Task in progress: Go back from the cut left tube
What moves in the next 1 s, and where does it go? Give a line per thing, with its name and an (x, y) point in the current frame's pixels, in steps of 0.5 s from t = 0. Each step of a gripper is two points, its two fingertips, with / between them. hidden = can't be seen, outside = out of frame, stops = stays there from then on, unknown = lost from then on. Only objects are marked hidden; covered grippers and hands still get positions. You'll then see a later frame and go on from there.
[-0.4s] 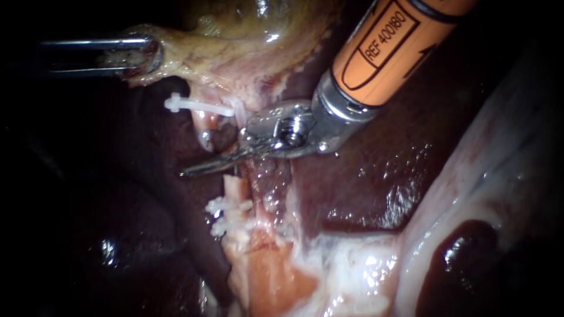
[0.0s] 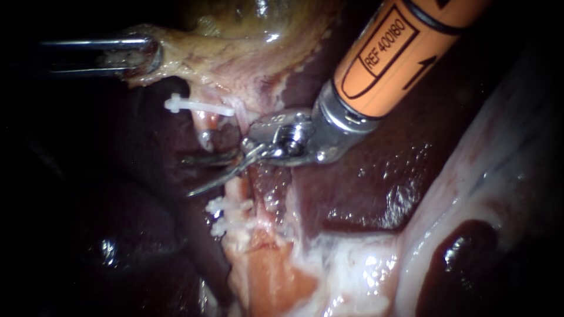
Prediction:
right gripper: (181, 160)/(188, 195) (215, 178)/(219, 222) (335, 148)/(336, 201)

